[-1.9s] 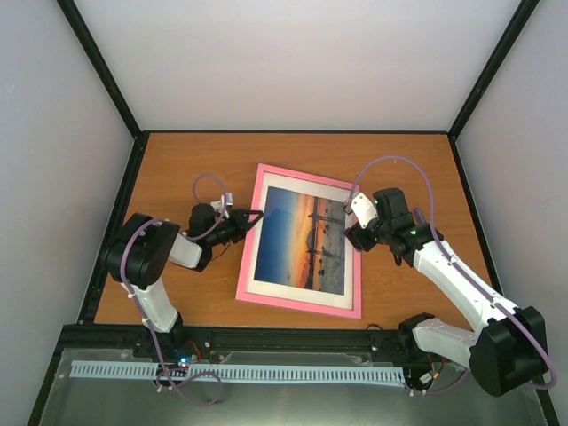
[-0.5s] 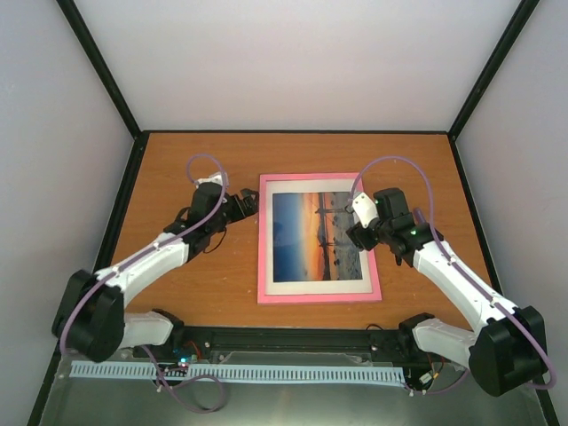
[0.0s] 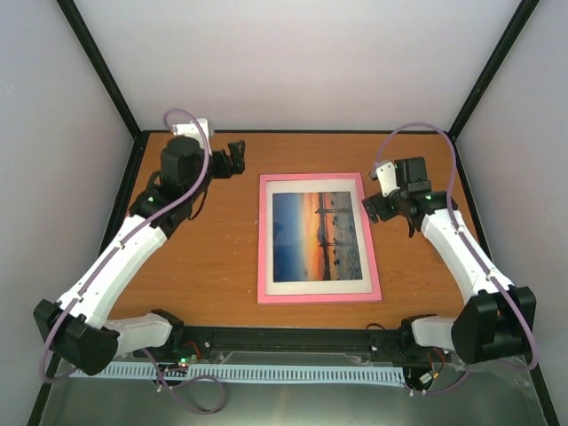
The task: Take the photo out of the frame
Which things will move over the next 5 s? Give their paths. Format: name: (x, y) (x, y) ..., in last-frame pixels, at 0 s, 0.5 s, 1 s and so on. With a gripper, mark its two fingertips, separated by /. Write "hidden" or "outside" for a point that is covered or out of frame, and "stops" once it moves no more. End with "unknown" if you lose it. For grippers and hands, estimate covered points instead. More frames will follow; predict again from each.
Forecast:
pink picture frame: (317, 237) (317, 237) (315, 237) (314, 237) (310, 234) (282, 217) (233, 211) (232, 215) (232, 215) (232, 215) (222, 214)
white mat border: (317, 237) (317, 237) (315, 237) (314, 237) (311, 235) (309, 237) (306, 240) (306, 240) (306, 240) (306, 240) (302, 242)
robot's left gripper: (209, 146)/(243, 144) (239, 207)/(254, 205) (253, 229)/(267, 227) (260, 234)/(268, 234) (257, 228)/(264, 227) (228, 205)/(234, 205) (177, 208)/(184, 208) (168, 201)/(184, 199) (253, 210)/(267, 215) (296, 220)/(309, 225) (289, 227)/(302, 231)
robot's right gripper: (366, 207)/(397, 192) (364, 234)/(384, 226) (358, 240)/(376, 234) (357, 241)/(375, 235) (365, 221)/(388, 213) (367, 223)/(389, 215) (360, 224)/(381, 217) (358, 225)/(378, 217) (356, 227)/(370, 221) (355, 233)/(368, 227) (356, 234)/(368, 228)

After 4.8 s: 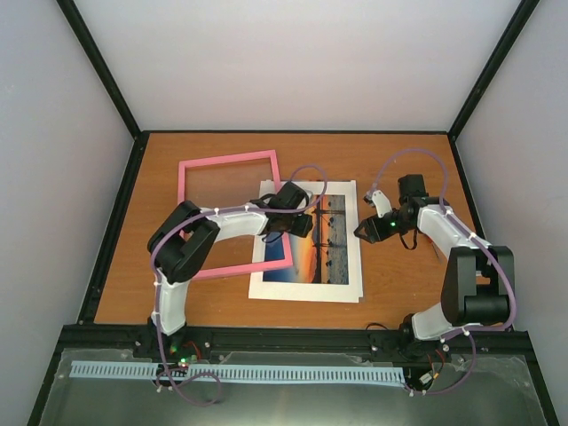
pink picture frame: (232, 215) (208, 214) (199, 213) (199, 213) (199, 213) (199, 213) (197, 213) (195, 213) (192, 214) stops
white mat border: (306, 240) (295, 247) (291, 249) (291, 249) (291, 249) (291, 249) (286, 250) (279, 253) (274, 256) (269, 259) (267, 261)
robot's left gripper: (299, 222)/(312, 227) (260, 233)/(274, 235) (257, 231)/(271, 234) (294, 264)/(306, 278) (330, 282)/(340, 299) (304, 280)/(318, 296) (286, 282)/(302, 296) (274, 279)/(292, 290) (268, 274)/(288, 285) (264, 271)/(284, 279) (261, 268)/(281, 272)
robot's right gripper: (356, 234)/(368, 228) (356, 234)/(369, 229) (356, 235)/(369, 229) (355, 236)/(367, 230) (353, 237)/(365, 231) (343, 209)/(356, 206) (330, 208)/(344, 207) (306, 222)/(319, 220) (315, 243)/(327, 238) (349, 201)/(361, 195) (343, 188)/(358, 182)

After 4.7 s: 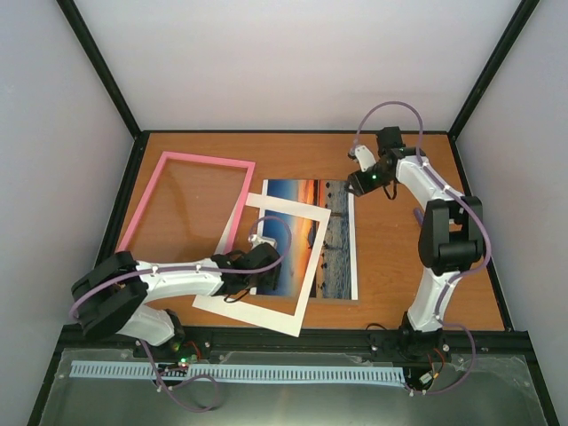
sunset photo: (307, 239) (309, 237) (311, 235) (313, 233) (313, 232) (314, 230) (317, 227) stops
brown backing board: (308, 240) (310, 238) (312, 237) (314, 235) (315, 235) (315, 234) (319, 231) stops
robot's left gripper: (259, 268)/(279, 273) (266, 265)/(286, 269) (268, 264)/(288, 268) (269, 264)/(288, 268) (270, 264)/(289, 268) (271, 263)/(290, 267) (275, 261)/(294, 265) stops
robot's right gripper: (346, 190)/(358, 184) (340, 190)/(355, 185) (340, 194)/(355, 190) (341, 187)/(356, 183) (339, 188)/(352, 184) (339, 186)/(351, 183) (343, 182)/(354, 179) (341, 189)/(347, 186) (342, 192)/(349, 190) (344, 183)/(352, 182) (347, 193)/(351, 193)

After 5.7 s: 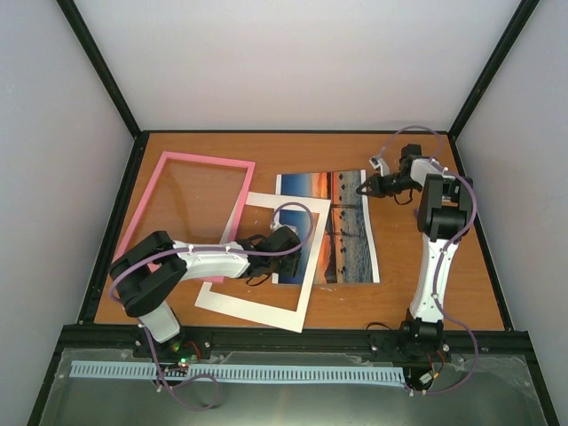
sunset photo: (323, 227) (338, 228) (353, 229) (361, 231) (361, 235) (359, 237) (358, 240) (361, 239) (368, 215) (375, 190) (346, 136)
robot's left gripper: (280, 258)/(299, 263) (271, 243)/(292, 247) (282, 185)/(300, 186) (296, 188)/(310, 189) (301, 180)/(313, 181) (311, 180)/(321, 180) (324, 189)/(330, 189) (317, 187)/(320, 187) (320, 185)/(320, 185) (323, 161)/(323, 161) (324, 105)/(324, 105)
robot's right gripper: (356, 192)/(356, 192) (383, 176)/(383, 176) (388, 179)/(388, 179) (395, 183)/(395, 183) (397, 187)/(397, 187) (396, 190)/(396, 190) (396, 191)/(396, 191) (402, 190)/(402, 189) (403, 189)/(403, 188) (419, 179)/(423, 180) (415, 187)/(424, 185)

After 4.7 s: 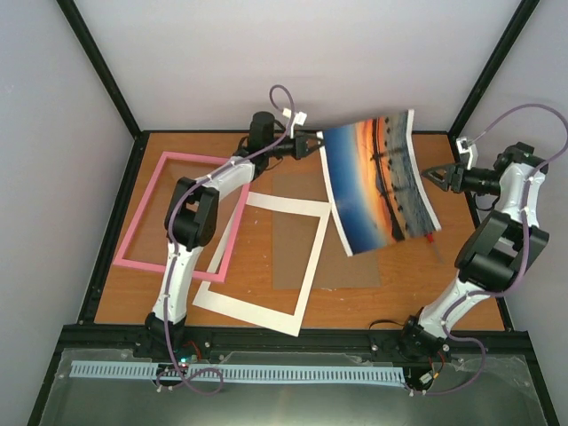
sunset photo: (377, 182) (331, 114) (314, 161) (311, 199) (316, 214) (321, 229) (324, 236) (327, 238) stops
robot's left gripper: (324, 143)/(324, 143) (315, 86)/(315, 86) (303, 126)/(303, 126) (274, 184)/(274, 184) (264, 203)/(264, 203) (273, 186)/(273, 186) (275, 190)/(275, 190) (268, 183)/(279, 185) (239, 158)/(261, 162) (193, 170)/(228, 168) (184, 165)/(219, 159)
robot's right gripper: (423, 173)/(430, 171) (414, 189)/(423, 188) (414, 191)/(425, 192) (413, 192)/(427, 192) (410, 198)/(424, 198) (408, 200)/(422, 200) (352, 220)/(367, 207) (352, 225)/(368, 210) (363, 207)/(394, 190) (378, 191)/(414, 189) (384, 171)/(422, 168)

